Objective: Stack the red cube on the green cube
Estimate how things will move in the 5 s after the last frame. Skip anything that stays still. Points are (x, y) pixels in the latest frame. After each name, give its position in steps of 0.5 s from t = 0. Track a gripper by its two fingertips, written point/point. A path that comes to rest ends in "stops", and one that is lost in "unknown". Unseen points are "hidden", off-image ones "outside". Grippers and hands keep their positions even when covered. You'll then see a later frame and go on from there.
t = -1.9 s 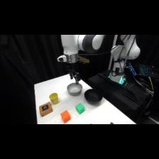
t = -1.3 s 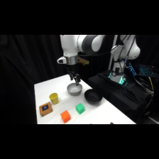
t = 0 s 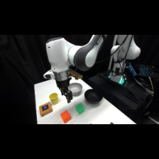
red cube: (66, 117) (66, 117) (66, 117) (66, 117) (66, 117) (66, 117) (66, 117) (66, 117) (66, 116) (65, 114) (67, 110)
gripper: (63, 94)/(69, 102) (62, 100)/(68, 108) (62, 105)/(68, 114) (62, 108)/(67, 117) (62, 109)/(67, 118) (62, 110)/(67, 119) (63, 111)/(67, 120) (63, 112)/(67, 121) (64, 114)/(67, 119) (65, 113)/(67, 118) (66, 108)/(69, 113)

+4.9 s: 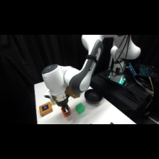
red cube: (66, 111) (71, 105) (74, 104) (78, 103) (80, 103) stops
gripper: (65, 110)/(68, 115) (70, 104)/(73, 109) (76, 101)/(79, 105) (78, 101)/(81, 106) (78, 102)/(82, 107) (78, 103)/(82, 107) (79, 103)/(82, 107) (79, 103)/(82, 107) (78, 101)/(83, 108) (77, 100)/(83, 108) (76, 98)/(82, 106)

